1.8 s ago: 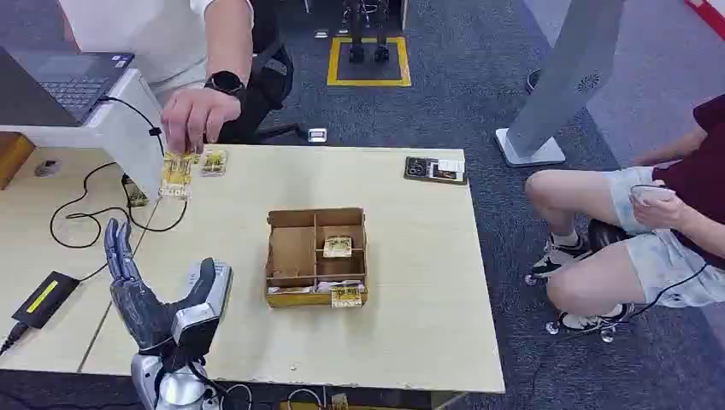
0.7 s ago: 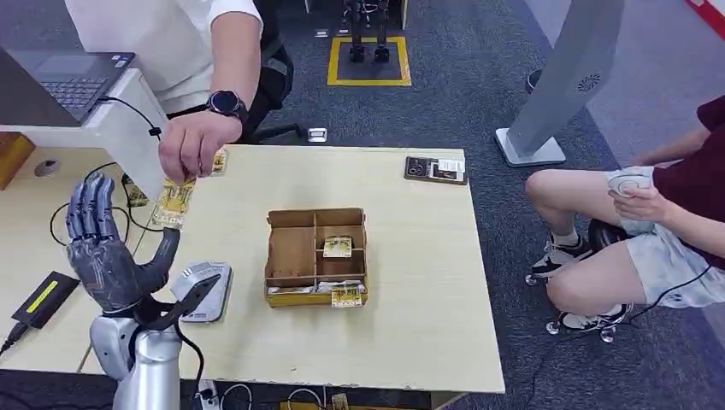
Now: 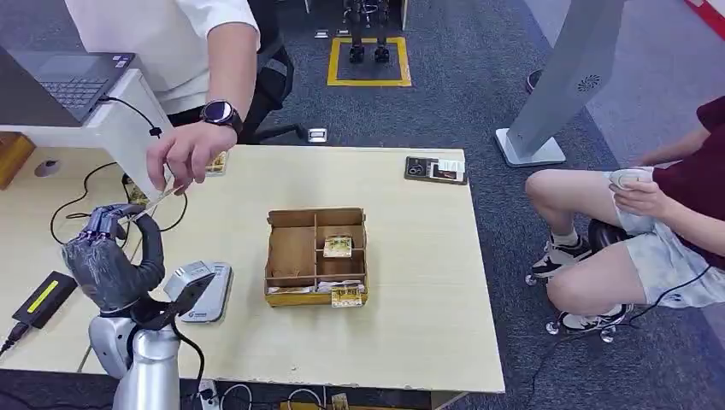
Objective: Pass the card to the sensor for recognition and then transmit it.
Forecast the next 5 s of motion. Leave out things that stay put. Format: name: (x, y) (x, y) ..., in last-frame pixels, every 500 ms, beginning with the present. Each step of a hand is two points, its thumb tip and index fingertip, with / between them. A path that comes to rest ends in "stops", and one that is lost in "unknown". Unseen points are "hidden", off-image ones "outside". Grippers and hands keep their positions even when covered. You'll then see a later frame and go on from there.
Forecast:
yellow printed card: (155, 200) (155, 202) (163, 220) hidden (216, 263) (218, 267) (221, 269) (232, 257) (212, 226) (202, 191) (213, 166)
white handheld controller: (629, 185) (606, 207) (600, 238) (594, 254) (591, 260) (591, 263) (593, 259) (614, 225) (619, 188) (615, 156) (631, 141)
robot hand: (143, 216)/(143, 208) (144, 216)/(144, 207) (163, 226)/(164, 217) (177, 234)/(178, 225) (200, 256)/(199, 246) (219, 272)/(214, 264) (225, 275)/(220, 267) (229, 264)/(228, 255) (200, 236)/(201, 227) (186, 203)/(186, 194) (212, 182)/(192, 154)
human hand on the left: (160, 188)/(179, 191) (228, 165)/(237, 174) (229, 155)/(241, 167) (228, 152)/(241, 165) (227, 152)/(241, 165) (227, 154)/(242, 165) (229, 154)/(246, 167) (231, 156)/(245, 174) (220, 161)/(235, 182) (210, 164)/(216, 180) (217, 162)/(216, 172)
human hand on the right: (625, 183)/(612, 188) (599, 207)/(592, 216) (594, 237)/(588, 247) (588, 253)/(583, 262) (586, 259)/(582, 268) (587, 262)/(582, 271) (590, 259)/(584, 267) (609, 226)/(602, 235) (613, 186)/(601, 195) (608, 153)/(595, 161) (626, 137)/(611, 146)

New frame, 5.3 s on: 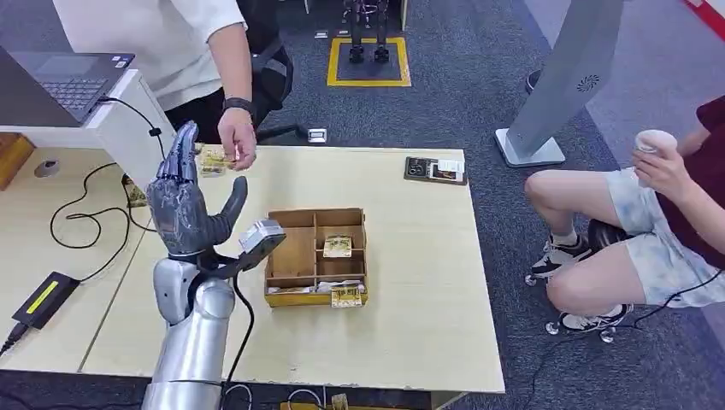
white handheld controller: (656, 148) (698, 183) (685, 185) (672, 187) (659, 188) (650, 200) (646, 204) (648, 212) (639, 223) (630, 228) (626, 229)
robot hand: (241, 179)/(191, 123) (268, 220)/(217, 168) (279, 256)/(250, 207) (290, 292)/(282, 246) (301, 328)/(314, 285) (305, 313)/(313, 265) (294, 315)/(302, 264) (288, 318)/(296, 267) (281, 318)/(280, 265) (278, 326)/(279, 272) (276, 331)/(280, 276)
human hand on the left: (231, 157)/(233, 168) (220, 164)/(230, 172) (212, 163)/(223, 174) (204, 163)/(216, 175) (196, 162)/(210, 177) stops
human hand on the right: (654, 144)/(634, 153) (697, 178)/(675, 187) (683, 179)/(664, 187) (669, 179)/(653, 187) (656, 180)/(641, 187) (641, 194)/(632, 202) (637, 200)/(629, 208) (638, 208)/(632, 216) (636, 221)/(629, 231) (626, 227)/(622, 236) (624, 228)/(621, 237)

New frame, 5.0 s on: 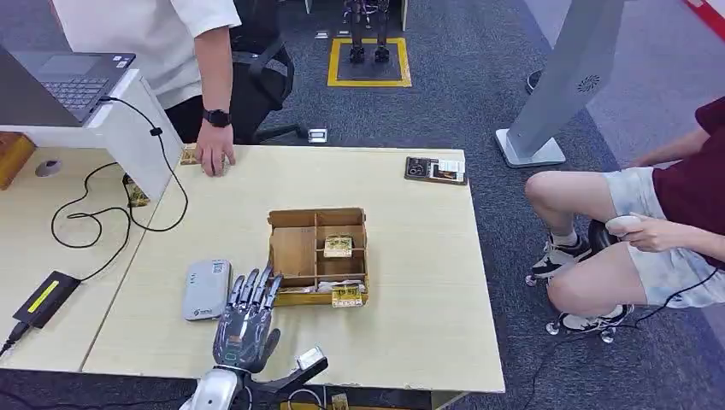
yellow printed card: (285, 291) (285, 305) (283, 302) (285, 306) (285, 306) (285, 306) (286, 306) (290, 306) (290, 295) (285, 247) (267, 191)
cardboard box with dividers: (316, 257) (310, 266) stops
yellow printed card: (338, 246) (331, 255) stops
white handheld controller: (626, 229) (626, 228) (628, 227) (628, 225) (634, 221) (637, 219) (639, 217) (639, 212) (647, 186) (650, 152) (616, 129)
robot hand: (276, 331)/(280, 276) (270, 311)/(273, 298) (270, 308)/(273, 297) (279, 324)/(278, 272) (281, 325)/(279, 271) (281, 318)/(281, 274) (281, 312)/(283, 281) (280, 310)/(280, 298) (279, 300)/(279, 289) (274, 253)/(275, 243) (259, 198)/(261, 188)
human hand on the left: (197, 161)/(210, 176) (197, 161)/(210, 176) (198, 161)/(211, 176) (197, 162)/(210, 176) (198, 162)/(211, 176) (198, 162)/(211, 176) (198, 162)/(211, 176) (198, 159)/(210, 174) (195, 147)/(209, 169) (219, 154)/(231, 168) (253, 157)/(259, 169)
human hand on the right: (624, 228)/(621, 237) (624, 227)/(621, 236) (625, 225)/(621, 234) (624, 224)/(621, 234) (630, 220)/(624, 230) (632, 218)/(626, 228) (633, 216)/(627, 227) (634, 211)/(627, 221) (640, 182)/(631, 193) (648, 147)/(632, 156) (613, 123)/(600, 135)

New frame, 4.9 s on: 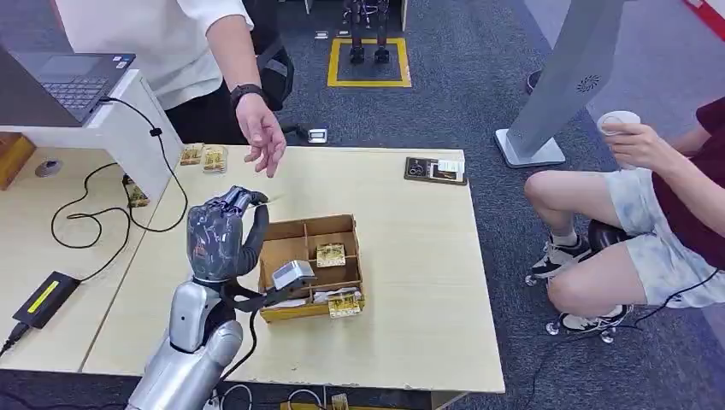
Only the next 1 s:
yellow printed card: (267, 200) (264, 151) (264, 142)
white handheld controller: (620, 131) (602, 119) (613, 113)
robot hand: (262, 207)/(264, 198) (250, 159)/(248, 148) (255, 152)/(255, 138)
human hand on the left: (249, 159)/(259, 170) (266, 149)/(259, 163) (267, 139)/(262, 153)
human hand on the right: (616, 126)/(604, 137) (599, 112)/(587, 125) (611, 105)/(597, 117)

